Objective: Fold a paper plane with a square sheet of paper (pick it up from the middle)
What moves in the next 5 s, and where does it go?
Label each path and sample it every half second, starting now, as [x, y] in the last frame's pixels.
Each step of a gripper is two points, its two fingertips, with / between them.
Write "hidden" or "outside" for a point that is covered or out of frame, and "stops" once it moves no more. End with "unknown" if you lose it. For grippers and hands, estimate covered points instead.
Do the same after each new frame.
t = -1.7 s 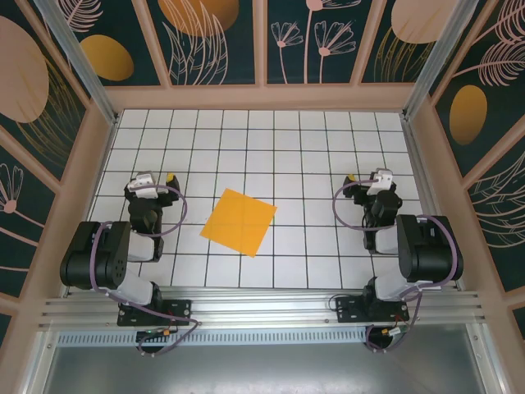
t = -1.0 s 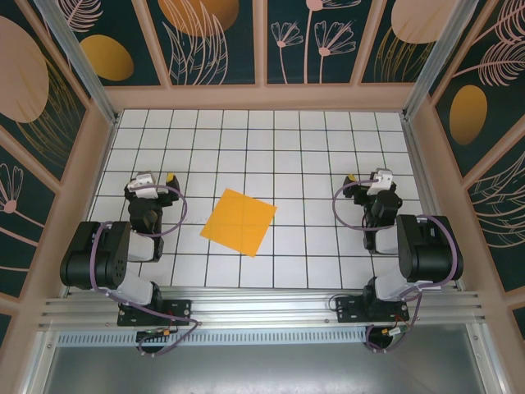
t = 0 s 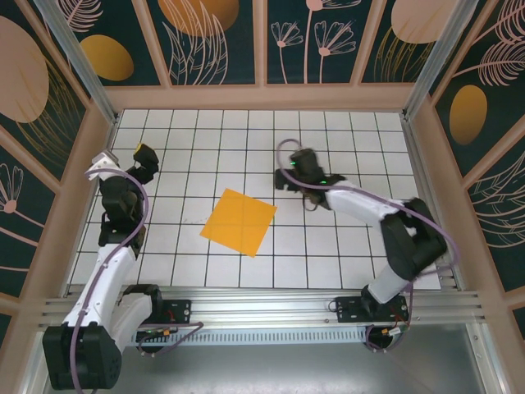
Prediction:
orange square sheet of paper: [239, 222] [258, 213] [278, 204] [297, 195] [297, 195] [297, 195] [296, 195] [292, 197] [267, 198] [258, 198] [267, 199]
robot's left gripper: [117, 163]/[141, 146] [127, 177]/[152, 160] [131, 178]/[155, 163] [134, 180]/[158, 165] [135, 182]/[159, 166] [136, 183]/[160, 167] [137, 184]/[161, 169] [137, 184]/[161, 169] [161, 185]/[181, 173] [202, 192]/[216, 183] [236, 203]/[247, 196]
robot's right gripper: [282, 176]/[309, 177] [242, 202]/[267, 193] [283, 182]/[309, 183] [299, 182]/[326, 184] [285, 197]/[309, 192] [284, 194]/[309, 188] [286, 194]/[309, 189] [290, 192]/[304, 189] [262, 199]/[264, 199] [262, 193]/[265, 195] [270, 195]/[277, 198]

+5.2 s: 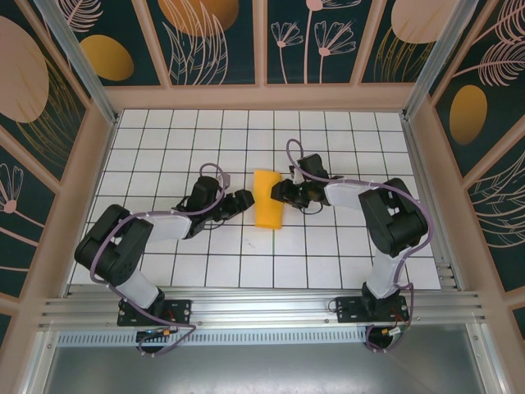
robot's left gripper: [242, 206]/[254, 199] [253, 200]/[260, 195] [260, 198]/[262, 197] [266, 190]/[266, 190] [265, 194]/[265, 194] [257, 199]/[257, 199] [256, 197]/[257, 197] [248, 197]/[254, 195] [235, 183]/[247, 179] [239, 189]/[251, 185] [240, 192]/[252, 188]
robot's right gripper: [272, 196]/[281, 200] [276, 197]/[286, 201] [276, 196]/[286, 200] [279, 194]/[289, 198] [287, 190]/[297, 195] [278, 193]/[290, 197] [275, 197]/[286, 200] stops

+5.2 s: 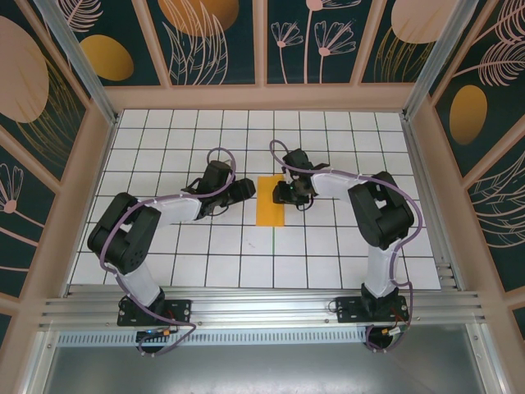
robot's left gripper: [240, 192]/[252, 188] [250, 196]/[257, 193] [259, 197]/[262, 196] stops
robot's right gripper: [277, 201]/[286, 201] [277, 201]/[286, 202] [277, 202]/[286, 202] [277, 202]/[286, 202] [277, 202]/[287, 202] [276, 199]/[286, 200] [278, 194]/[283, 195] [275, 197]/[278, 198] [278, 199]/[280, 200] [281, 210]/[283, 211] [278, 220]/[280, 221]

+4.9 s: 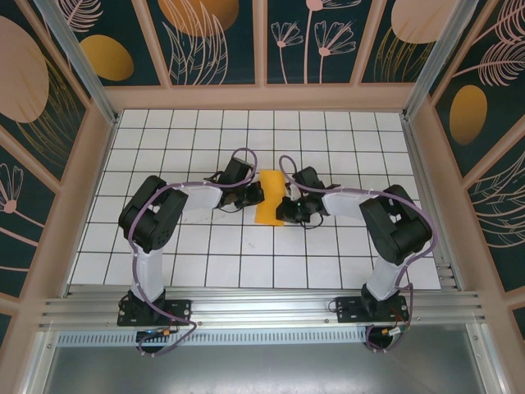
robot's right gripper: [277, 217]/[279, 218] [278, 219]/[279, 220] [277, 195]/[279, 195] [280, 189]/[281, 190] [281, 183]/[282, 183] [283, 180]/[284, 180] [284, 177]/[285, 177] [285, 178]/[286, 178] [280, 203]/[281, 203] [278, 207]/[278, 207] [282, 217]/[283, 217]

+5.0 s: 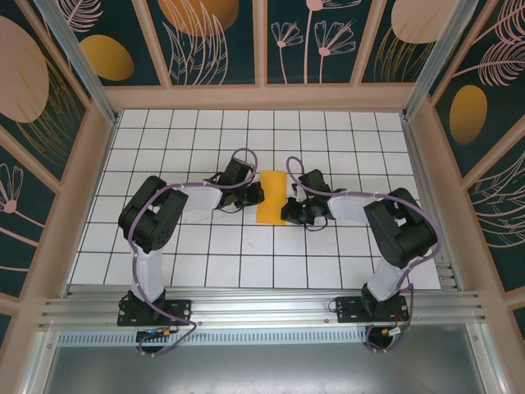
orange square sheet of paper: [272, 198] [272, 198] [271, 198] [264, 199] stops
robot's left gripper: [261, 198]/[261, 198] [261, 198]/[261, 198] [260, 198]/[260, 198] [252, 200]/[253, 200] [252, 194]/[255, 193] [253, 194]/[256, 193] [266, 208]/[267, 208] [269, 215]/[269, 215] stops
robot's right gripper: [282, 217]/[283, 217] [285, 221]/[286, 221] [279, 193]/[279, 193] [277, 204]/[277, 204] [272, 198]/[273, 198] [272, 198]/[272, 198] [271, 197]/[272, 197] [272, 197]/[272, 197] [271, 200]/[272, 200] stops

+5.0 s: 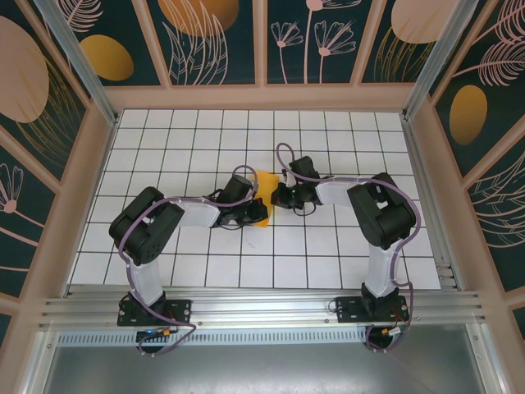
robot's left gripper: [266, 215]/[266, 215] [266, 215]/[266, 215] [266, 215]/[266, 215] [265, 215]/[266, 214] [265, 214]/[265, 214] [264, 215]/[264, 215] [257, 199]/[258, 199] [255, 199]/[256, 198] [261, 194]/[262, 193] stops
robot's right gripper: [272, 202]/[272, 202] [272, 199]/[272, 199] [274, 191]/[274, 191] [276, 184]/[276, 184] [278, 176]/[278, 176] [289, 171]/[289, 171] [274, 198]/[274, 198] [264, 207]/[264, 207] [264, 208]/[264, 208] [260, 215]/[260, 215] [254, 222]/[254, 222]

